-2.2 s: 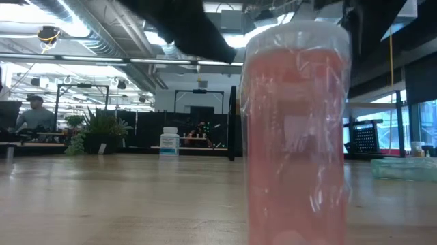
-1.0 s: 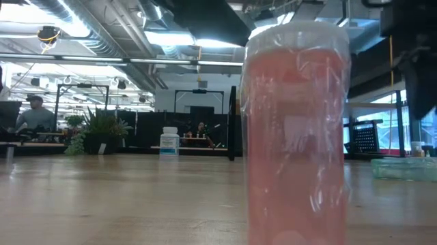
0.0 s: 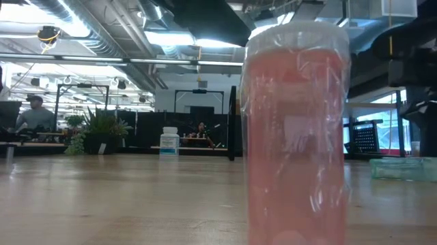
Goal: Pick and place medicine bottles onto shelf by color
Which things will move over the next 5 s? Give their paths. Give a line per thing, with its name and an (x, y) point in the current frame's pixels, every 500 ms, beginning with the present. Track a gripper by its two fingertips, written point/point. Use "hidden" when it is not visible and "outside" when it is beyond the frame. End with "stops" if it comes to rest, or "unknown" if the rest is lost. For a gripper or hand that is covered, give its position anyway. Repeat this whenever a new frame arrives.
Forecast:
green translucent pill bottle: (405, 169) (401, 168) (405, 171) (419, 178) (434, 189) stops
robot's left gripper: (247, 44)/(249, 37) (247, 44)/(249, 37) (247, 44)/(248, 37) (245, 47)/(246, 40) (245, 47)/(246, 40) (237, 55)/(237, 49) (232, 46)/(228, 38) (224, 33)/(220, 22) outside outside outside
robot's right gripper: outside/(432, 163) outside/(421, 168) (432, 166)/(418, 165) (429, 165)/(421, 165) (431, 155)/(423, 156) (422, 59)/(416, 64) outside outside outside outside outside

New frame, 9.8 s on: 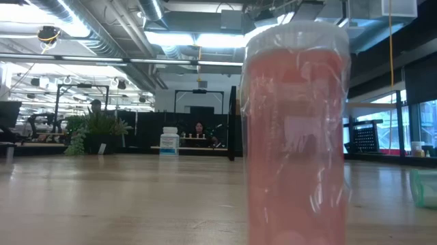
green translucent pill bottle: (434, 189) (434, 189) (434, 189) (433, 189) (429, 187) (426, 183) (434, 179) hidden hidden hidden (436, 155)

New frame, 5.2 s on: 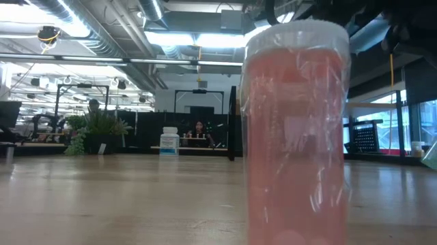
green translucent pill bottle: (436, 155) hidden (436, 175) (436, 174) hidden hidden hidden hidden hidden hidden hidden

